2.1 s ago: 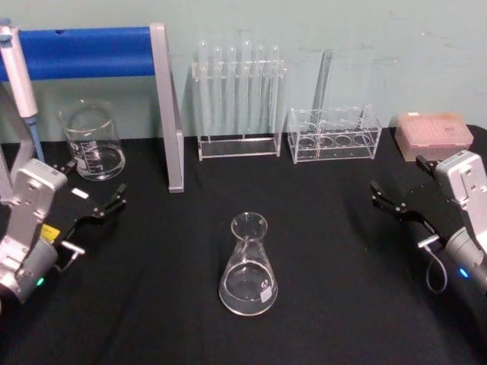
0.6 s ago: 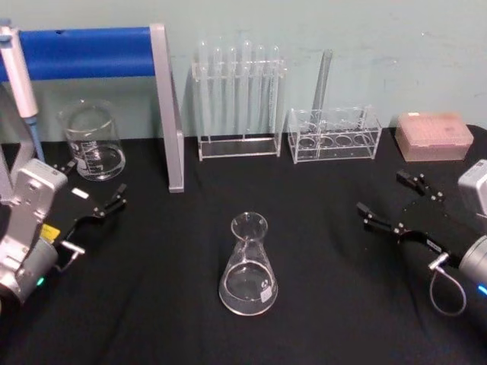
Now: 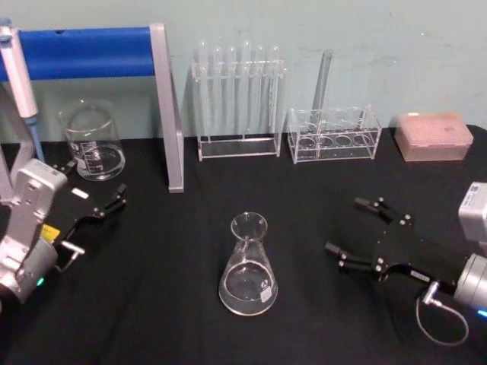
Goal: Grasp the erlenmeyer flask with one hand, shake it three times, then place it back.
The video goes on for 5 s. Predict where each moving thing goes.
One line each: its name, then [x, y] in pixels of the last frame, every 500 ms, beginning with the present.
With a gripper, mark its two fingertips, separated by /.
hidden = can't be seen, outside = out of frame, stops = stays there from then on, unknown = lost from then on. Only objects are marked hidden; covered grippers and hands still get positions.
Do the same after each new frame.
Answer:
glass erlenmeyer flask: [248, 268] [248, 268] [248, 268] [248, 268] [248, 268] [248, 268] [248, 268] [248, 268] [248, 267] [248, 267] [259, 243]
robot's right gripper: [332, 247]/[360, 204] [301, 269]/[322, 222] [270, 270]/[288, 226] [251, 262]/[269, 219] [240, 259]/[258, 217] [238, 260]/[256, 217] [238, 260]/[256, 217] [238, 258]/[256, 217] [241, 249]/[251, 225] [243, 247]/[251, 227] [245, 234]/[255, 215]

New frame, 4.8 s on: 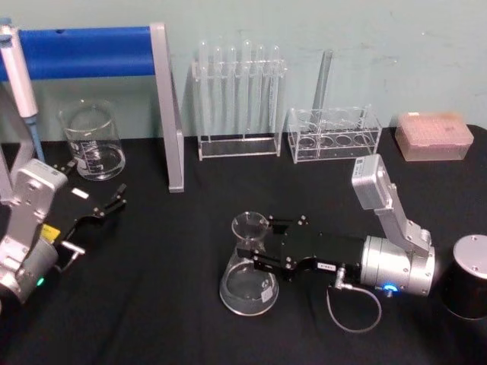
glass erlenmeyer flask: [249, 267] [274, 207] [308, 162] [317, 161] [247, 173] [296, 165] [345, 156] [386, 155] [313, 163] [254, 171] [307, 159]
robot's right gripper: [243, 247]/[251, 228] [255, 193]/[268, 176] [311, 134]/[331, 123] [318, 133]/[340, 124] [248, 144]/[269, 132] [224, 154]/[244, 140] [341, 128]/[365, 119] [404, 126]/[430, 120] [312, 135]/[333, 124] [238, 150]/[257, 136] [293, 130]/[315, 119]

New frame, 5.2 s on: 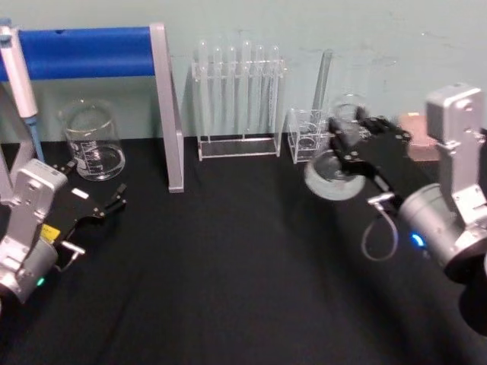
glass erlenmeyer flask: [339, 152] [307, 163] [276, 174] [267, 177] [290, 167] [370, 163] [380, 167] [321, 181] [261, 195] [259, 214] [257, 235]
robot's right gripper: [338, 125]/[361, 116] [397, 131]/[422, 125] [319, 137]/[341, 127] [234, 160]/[253, 146] [282, 142]/[303, 130] [404, 135]/[428, 129] [383, 139]/[407, 132] [273, 160]/[292, 147] [256, 171]/[274, 156] [254, 188]/[269, 172] [253, 215]/[265, 197]

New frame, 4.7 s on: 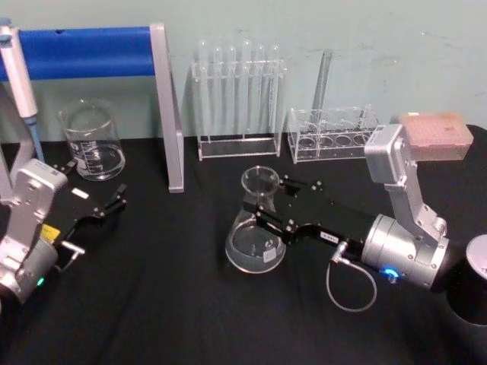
glass erlenmeyer flask: [256, 224] [258, 243] [256, 249] [254, 253] [254, 259] [256, 262] stops
robot's right gripper: [251, 199]/[265, 182] [254, 221]/[265, 203] [251, 227]/[262, 209] [249, 230]/[259, 212] [248, 237]/[258, 219] [250, 241]/[259, 222] [252, 241]/[261, 223] [252, 242]/[262, 224] [252, 242]/[262, 224] [249, 250]/[265, 222] [247, 255]/[268, 215]

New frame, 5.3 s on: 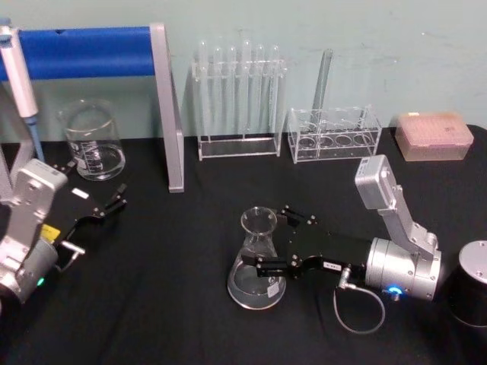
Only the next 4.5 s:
robot's right gripper: [247, 255]/[268, 215] [247, 254]/[268, 214] [257, 263]/[278, 222] [303, 252]/[330, 218] [335, 187]/[377, 168] [331, 183]/[374, 169] [317, 197]/[357, 183] stops

